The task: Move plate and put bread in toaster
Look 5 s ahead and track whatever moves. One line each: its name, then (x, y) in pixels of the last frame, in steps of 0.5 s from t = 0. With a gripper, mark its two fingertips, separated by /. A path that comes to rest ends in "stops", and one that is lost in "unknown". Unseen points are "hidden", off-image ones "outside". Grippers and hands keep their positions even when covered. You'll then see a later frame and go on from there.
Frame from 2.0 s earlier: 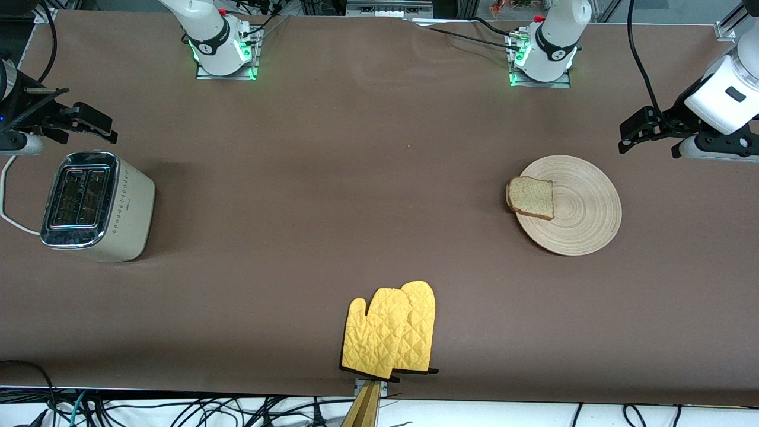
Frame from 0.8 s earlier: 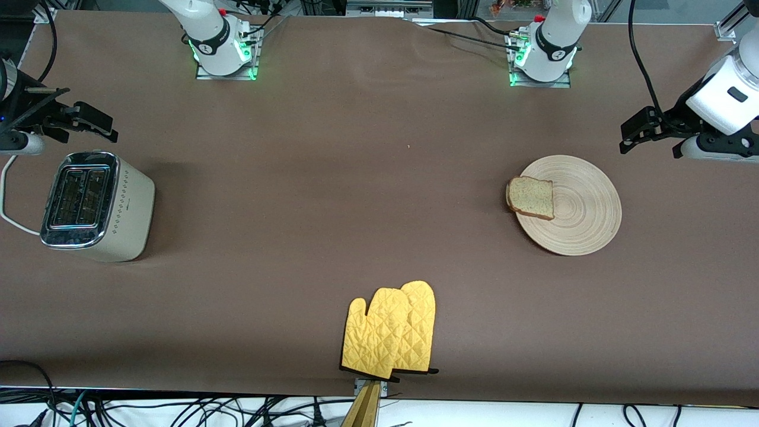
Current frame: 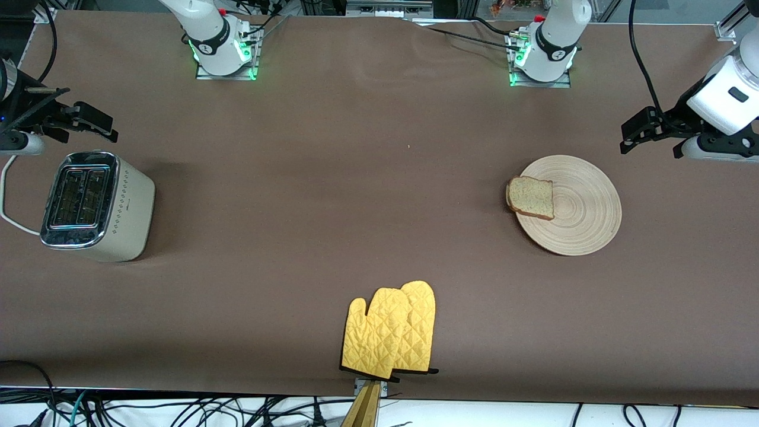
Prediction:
robot's left gripper: (624, 149)/(673, 152) (624, 149)/(673, 152) (624, 149)/(673, 152) (624, 149)/(673, 152) (624, 149)/(673, 152) (624, 149)/(673, 152) (624, 149)/(673, 152) (624, 149)/(673, 153) (627, 174)/(672, 174) (646, 183)/(680, 184) (626, 193)/(644, 200)

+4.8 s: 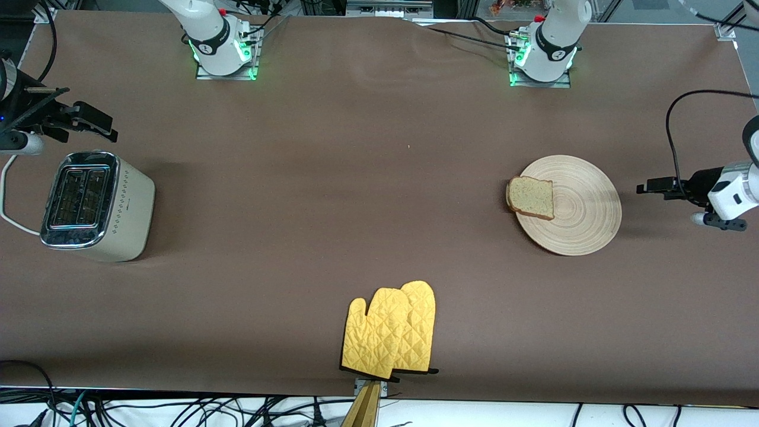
round wooden plate: (568, 205) (568, 205) (568, 205) (566, 206) (553, 208) (520, 213) (482, 216) (405, 204) (363, 195) stops
slice of bread: (530, 197) (530, 197) (530, 197) (528, 198) (514, 201) (482, 204) (444, 203) (369, 193) (328, 187) stops
robot's left gripper: (638, 190)/(663, 196) (615, 197)/(629, 203) (599, 200)/(609, 205) (591, 200)/(593, 201) (582, 201)/(584, 203) (560, 213)/(561, 214) (515, 214)/(516, 215) (436, 202)/(438, 204) (392, 192)/(394, 194) (396, 195)/(398, 196) (400, 199)/(405, 202)

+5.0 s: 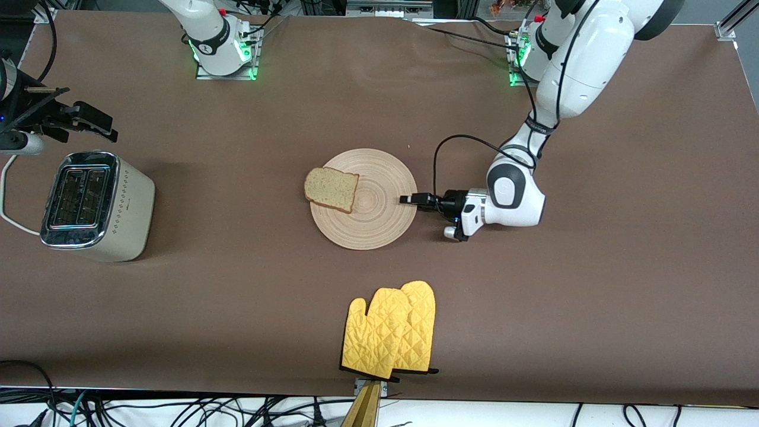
slice of bread: (332, 190) (332, 190) (332, 190) (332, 190) (332, 190) (332, 190) (332, 190) (288, 188) (242, 186) (193, 184) (108, 182)
robot's left gripper: (400, 200)/(406, 202) (470, 216)/(480, 226) (602, 194)/(626, 214) (636, 145)/(676, 157) (643, 124)/(690, 127) (643, 146)/(690, 149) stops
robot's right gripper: (69, 138)/(114, 138) (86, 142)/(130, 140) (142, 163)/(183, 157) (228, 192)/(257, 189) (282, 191)/(307, 192) (294, 187)/(316, 187) (307, 188)/(311, 188) (306, 186)/(307, 186) (241, 183)/(242, 182) (164, 183)/(166, 182) (68, 180)/(71, 180)

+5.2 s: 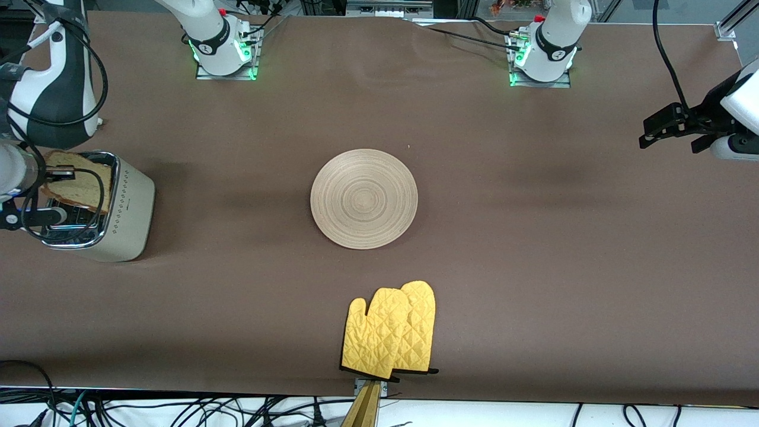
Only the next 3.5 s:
slice of bread: (77, 181) (68, 184) (65, 186) (70, 193) (75, 196) (79, 200) stops
robot's right gripper: (44, 176)/(47, 176) (35, 177)/(39, 177) (31, 178)/(35, 178) (33, 185)/(37, 185) (36, 194)/(50, 194) (53, 189)/(100, 187) (65, 172)/(110, 165) (70, 175)/(113, 169)

